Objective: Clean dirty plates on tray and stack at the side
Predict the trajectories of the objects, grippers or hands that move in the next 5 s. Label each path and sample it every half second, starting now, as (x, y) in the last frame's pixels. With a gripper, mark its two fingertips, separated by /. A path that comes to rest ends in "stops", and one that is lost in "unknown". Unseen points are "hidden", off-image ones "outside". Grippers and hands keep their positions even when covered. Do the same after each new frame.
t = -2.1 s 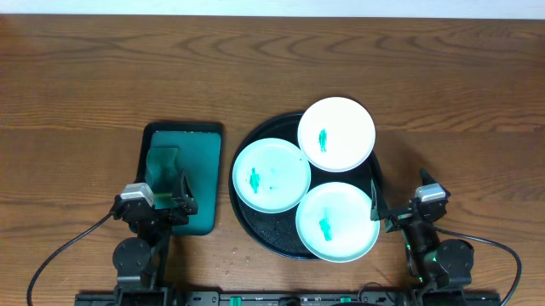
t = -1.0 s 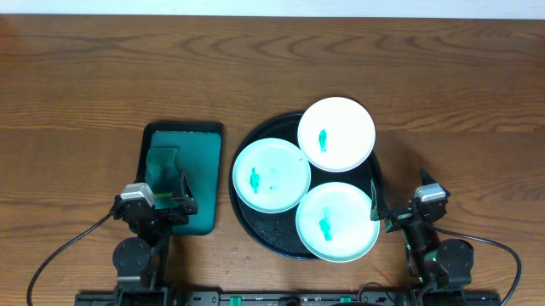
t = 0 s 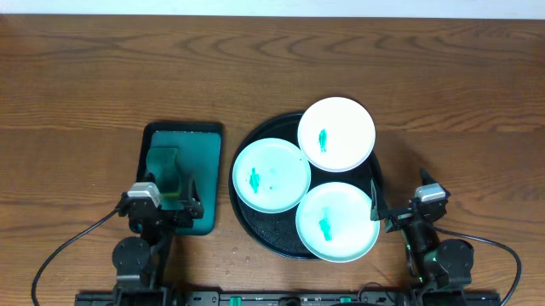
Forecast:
robot's left gripper: (155, 176)/(193, 175) (158, 168)/(197, 160) (158, 180)/(198, 169) (159, 180)/(199, 169) (159, 179)/(199, 168) (159, 179)/(199, 168) (159, 179)/(199, 168) (159, 179)/(199, 168) (159, 179)/(199, 167) (159, 178)/(199, 167) (158, 173)/(197, 163)
robot's right gripper: (375, 180)/(419, 171) (374, 180)/(419, 171) (374, 180)/(419, 171) (374, 178)/(418, 167) (370, 174)/(413, 158) (329, 151)/(362, 147) (293, 168)/(328, 161) (288, 171)/(323, 169) (288, 177)/(318, 180) (304, 178)/(306, 178) (307, 177)/(307, 177)

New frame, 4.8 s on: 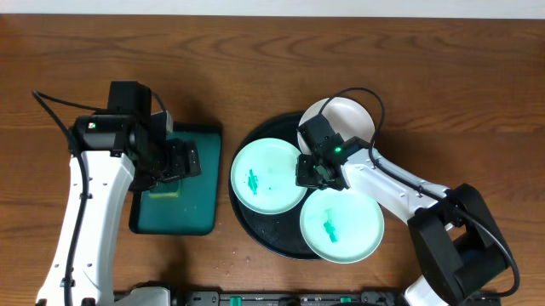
robot's left gripper: (159, 178)/(199, 167) (153, 169)/(186, 161) (155, 175)/(177, 169) (144, 173)/(164, 166) (161, 172)/(179, 166) (160, 172)/(171, 168) (160, 172)/(172, 168) (168, 173)/(169, 172) (176, 174)/(177, 173) (161, 156)/(162, 156) (146, 172)/(170, 162)

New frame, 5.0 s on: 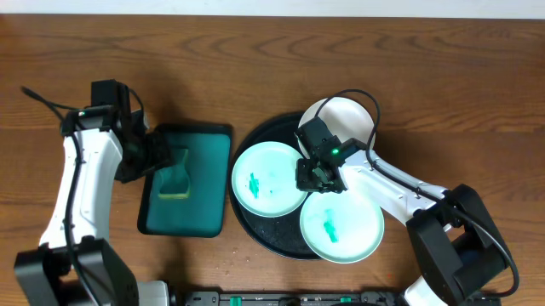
green sponge: (174, 173) (174, 173) (174, 173) (174, 174) (173, 174) hidden hidden hidden hidden (233, 168) (248, 175)
robot's left gripper: (146, 172)/(170, 162) (154, 178)/(177, 169) (166, 176)/(189, 169) (165, 176)/(185, 170) (172, 175)/(174, 175) (179, 158)/(182, 158) (173, 129)/(176, 129) (171, 123)/(174, 123) (176, 142)/(178, 142) (227, 160)/(229, 160) (251, 176)/(253, 175)

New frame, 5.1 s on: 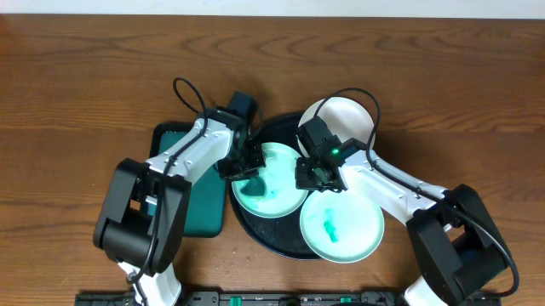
mint green plate: (270, 180) (270, 180) (269, 181) (269, 181) (268, 182) (271, 186) (271, 186) (271, 184) (271, 184) (274, 186) (280, 190)
mint green plate: (341, 224) (341, 224) (340, 225) (339, 226) (338, 227) (344, 226) (344, 226) (341, 228) (340, 228) (347, 225) (357, 221)
green sponge: (251, 177) (249, 178) (247, 180) (244, 181) (275, 176) (285, 191) (287, 193) (280, 180) (259, 178) (254, 187) (275, 194)
robot's left gripper: (252, 176)/(254, 175) (293, 181)/(295, 180) (279, 183)/(281, 183) (236, 181)/(238, 180) (283, 174)/(285, 174) (293, 192)/(295, 192) (293, 190)/(294, 190) (281, 174)/(283, 174) (245, 176)/(247, 175) (251, 189)/(254, 189) (293, 194)/(295, 194)

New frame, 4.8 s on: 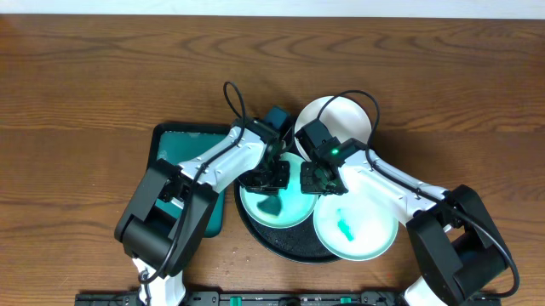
mint green plate: (279, 190) (281, 190) (280, 189) (278, 188) (277, 187) (276, 186) (276, 185) (281, 179) (294, 164) (286, 186) (273, 193)
green sponge: (269, 194) (285, 195) (255, 192) (192, 173) stops
robot's left gripper: (275, 194)/(277, 194) (296, 194)/(298, 194) (257, 188)/(260, 188) (188, 170)/(190, 169) (182, 176)/(184, 175) (172, 182)/(202, 173) (162, 181)/(199, 171) (158, 186)/(197, 175) stops
robot's right gripper: (314, 184)/(314, 184) (316, 184)/(316, 184) (315, 185)/(315, 185) (313, 184)/(313, 184) (312, 183)/(312, 183) (312, 183)/(312, 183) (309, 181)/(309, 181) (316, 182)/(316, 182) (337, 161)/(337, 161) (320, 177)/(320, 177) (308, 194)/(308, 194)

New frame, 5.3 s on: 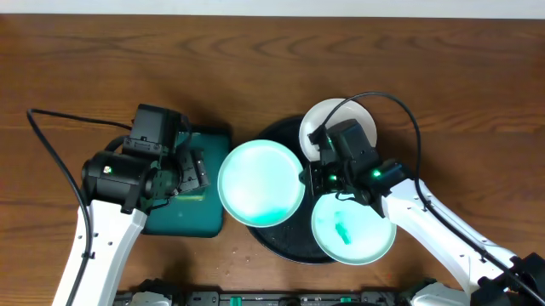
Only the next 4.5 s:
mint green plate: (261, 183) (277, 176) (264, 144) (234, 139) (210, 133) (210, 127) (210, 123) (219, 126) (281, 102) (343, 79)
robot's left gripper: (158, 181)/(198, 170) (157, 179)/(196, 168) (123, 176)/(160, 155) (105, 181)/(134, 151) (107, 180)/(136, 150) stops
robot's right gripper: (301, 176)/(301, 176) (321, 165)/(321, 165) (298, 131)/(298, 131) (257, 112)/(257, 112) (239, 110)/(239, 110) (227, 107)/(227, 107) (228, 104)/(228, 104) (224, 118)/(224, 118) (242, 129)/(242, 129) (369, 76)/(369, 76)

